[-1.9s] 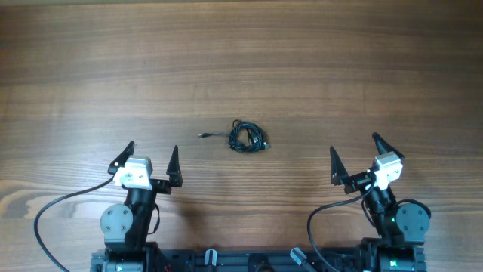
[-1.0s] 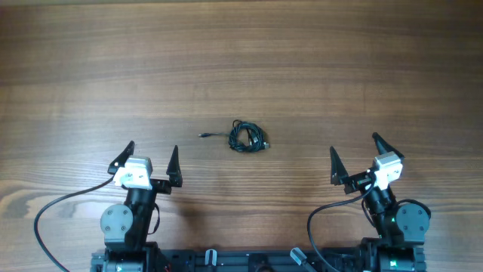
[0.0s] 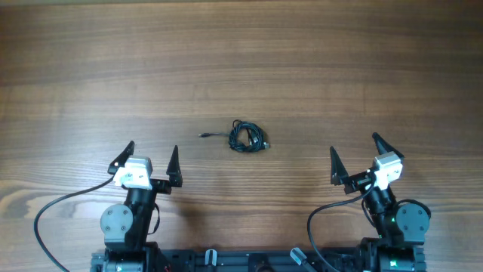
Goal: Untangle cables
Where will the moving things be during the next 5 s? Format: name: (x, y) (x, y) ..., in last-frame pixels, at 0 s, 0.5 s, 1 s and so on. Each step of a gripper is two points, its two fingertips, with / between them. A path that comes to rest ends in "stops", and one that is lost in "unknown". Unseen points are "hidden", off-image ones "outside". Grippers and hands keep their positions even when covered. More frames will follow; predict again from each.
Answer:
black coiled cable bundle: (244, 137) (244, 137) (244, 137) (244, 137) (244, 137) (244, 137) (245, 140) (238, 146) (233, 147) (235, 146) (239, 146)
robot's left gripper: (134, 142)/(175, 146) (134, 142)/(174, 146) (142, 142)/(179, 146) (145, 122)/(182, 125) (191, 109)/(224, 115) (221, 129)/(240, 125) (235, 142)/(237, 141) (225, 133)/(227, 135) (210, 141)/(223, 141) (215, 145)/(215, 145) (221, 140)/(221, 140)

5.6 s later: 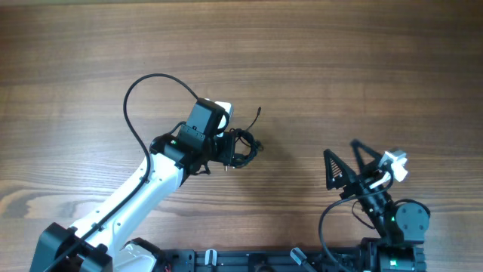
black coiled cable bundle: (244, 146) (244, 147) (249, 152) (256, 144) (257, 135) (260, 129) (264, 124) (268, 119) (263, 113) (254, 106) (246, 101)
robot's left gripper: (228, 142)/(228, 143) (228, 142)/(229, 142) (238, 147)/(238, 147) (243, 137)/(243, 137) (256, 135)/(256, 135) (215, 90)/(240, 103) (244, 141)/(268, 131) (250, 122)/(257, 118) (251, 122)/(252, 122) (227, 98)/(228, 97) (227, 106)/(228, 105)
robot's right gripper: (327, 151)/(352, 141) (314, 147)/(328, 156) (300, 148)/(311, 157) (274, 148)/(283, 146) (271, 140)/(272, 140) (269, 137)/(270, 137) (282, 117)/(282, 117) (277, 120)/(278, 121) (277, 119)/(278, 120) (269, 141)/(275, 133) (247, 139)/(251, 133)

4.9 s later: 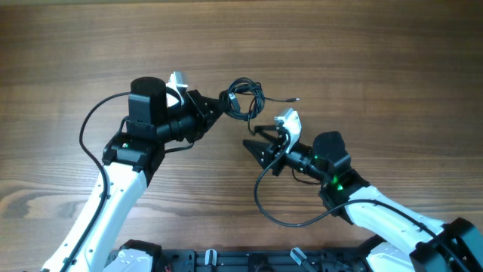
black coiled cable bundle: (246, 100) (249, 108) (251, 117) (255, 124) (238, 110) (237, 109) (240, 114) (243, 116) (244, 117) (236, 101) (247, 96)
robot's left gripper: (225, 104)/(225, 104) (225, 104)/(226, 104) (228, 114)/(228, 114) (240, 121)/(240, 121) (223, 107)/(223, 107) (223, 106)/(223, 106) (225, 110)/(225, 109) (223, 115)/(222, 115) (227, 116)/(226, 116) (222, 106)/(222, 105) (231, 103)/(231, 103)
robot's right gripper: (244, 142)/(255, 129) (240, 149)/(240, 148) (255, 124)/(255, 124) (262, 124)/(262, 124) (260, 128)/(279, 119) (262, 133)/(276, 144) (274, 115)/(275, 144) (265, 123)/(271, 147) (260, 101)/(251, 131) (272, 84)/(264, 114) (257, 92)/(249, 124)

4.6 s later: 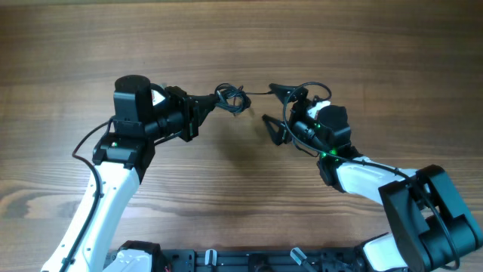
black coiled cable bundle: (234, 98) (251, 95) (263, 117) (241, 127) (235, 125) (242, 134) (244, 142) (241, 145) (242, 144) (237, 138) (212, 152)
robot's left gripper: (215, 100)/(215, 100) (240, 108)/(240, 108) (250, 131)/(250, 131) (228, 136)/(228, 136) (207, 126)/(207, 126) (233, 145)/(234, 145) (225, 151)/(225, 151) (221, 151)/(221, 151) (221, 152)/(221, 152) (221, 135)/(221, 135) (172, 141)/(207, 135)
robot's right gripper: (269, 87)/(263, 117) (261, 86)/(251, 117) (269, 79)/(256, 108) (258, 92)/(256, 118) (257, 111)/(262, 135) (244, 109)/(245, 126) (251, 115)/(254, 124) (246, 117)/(247, 117) (250, 124)/(250, 124) (251, 113)/(262, 111) (258, 116)/(289, 123)

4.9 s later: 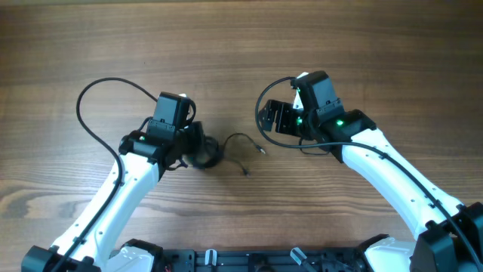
black coiled cable bundle: (212, 153) (212, 151) (207, 130) (208, 126) (207, 125) (193, 121) (190, 120) (200, 121) (202, 122) (204, 126) (224, 132)
robot's left gripper: (183, 137)/(202, 135) (189, 170)/(198, 158) (190, 132)/(191, 132) (198, 133)/(199, 133) (197, 133)/(197, 132) (189, 130)/(189, 130) (176, 126)/(177, 125) (193, 128)/(193, 128) (197, 129)/(198, 129) (186, 135)/(186, 134) (217, 144)/(217, 144)
robot's right gripper: (259, 115)/(291, 121) (255, 118)/(286, 126) (242, 133)/(265, 133) (221, 154)/(233, 135) (226, 144)/(242, 125) (228, 144)/(243, 128) (230, 134)/(243, 120) (223, 136)/(223, 136) (221, 131)/(222, 130) (241, 121)/(241, 121) (228, 115)/(229, 115)

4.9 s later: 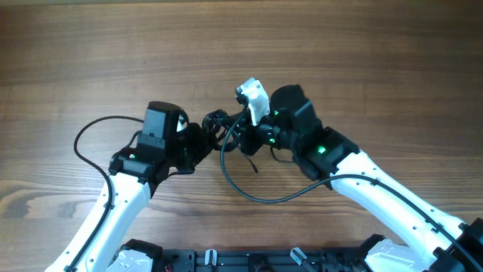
black coiled cable bundle: (223, 132) (228, 132) (228, 128) (229, 125) (226, 126) (238, 134) (231, 124) (225, 114) (227, 115) (233, 118) (248, 131)
robot's left gripper: (213, 142)/(213, 142) (219, 140)/(219, 140) (219, 135)/(219, 135) (219, 133)/(220, 133) (217, 136)/(217, 135) (225, 143)/(225, 143) (220, 132)/(220, 131) (212, 126)/(212, 126) (217, 128)/(217, 128) (219, 127)/(219, 127) (236, 139)/(238, 140)
robot's right gripper: (224, 121)/(224, 121) (235, 129)/(235, 129) (222, 143)/(245, 125) (243, 155)/(252, 148) (234, 135)/(234, 135) (230, 116)/(230, 116) (229, 124)/(231, 124) (256, 117)/(287, 102) (231, 131)/(233, 129) (260, 131)/(287, 130) (256, 136)/(258, 134)

